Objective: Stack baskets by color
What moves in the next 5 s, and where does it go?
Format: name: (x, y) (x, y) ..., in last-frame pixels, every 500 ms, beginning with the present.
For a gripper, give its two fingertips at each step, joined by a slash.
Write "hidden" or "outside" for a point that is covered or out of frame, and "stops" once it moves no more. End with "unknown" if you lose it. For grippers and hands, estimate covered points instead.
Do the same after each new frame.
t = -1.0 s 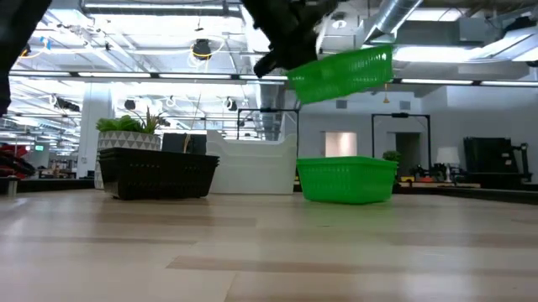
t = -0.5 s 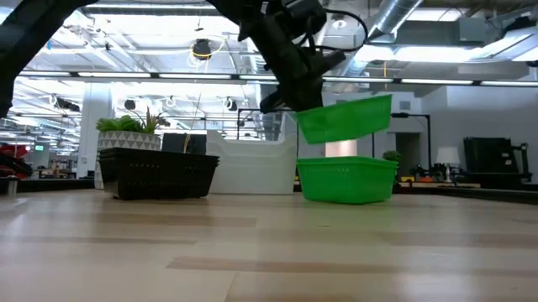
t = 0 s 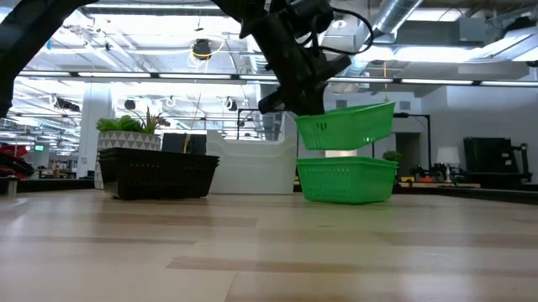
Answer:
green plastic basket: (346, 127) (347, 146) (348, 164) (349, 171) stops
robot's left gripper: (324, 129)/(324, 129) (328, 142)/(328, 142) (323, 147)/(330, 144) (296, 127)/(312, 121) outside outside outside outside outside outside (151, 48)/(125, 25)
robot's right gripper: outside outside outside outside outside outside outside outside outside (427, 8)/(424, 15) (419, 53)/(418, 59)

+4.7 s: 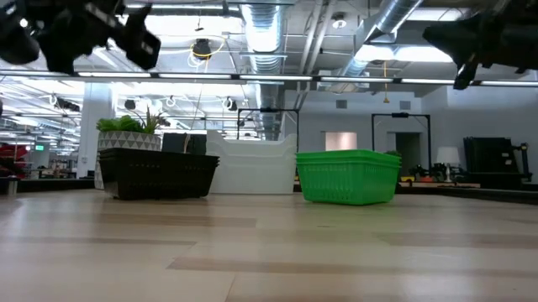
robot's left gripper: (151, 1)/outside (130, 34)/(98, 9) (157, 55)/(144, 32) (137, 38)/(118, 14) (127, 56)/(104, 36) (134, 65)/(115, 45) stops
robot's right gripper: (428, 27)/(426, 33) (416, 63)/(416, 68) (417, 60)/(416, 65) (418, 57)/(417, 62) (416, 71)/(415, 76) (415, 81)/(415, 84) stops

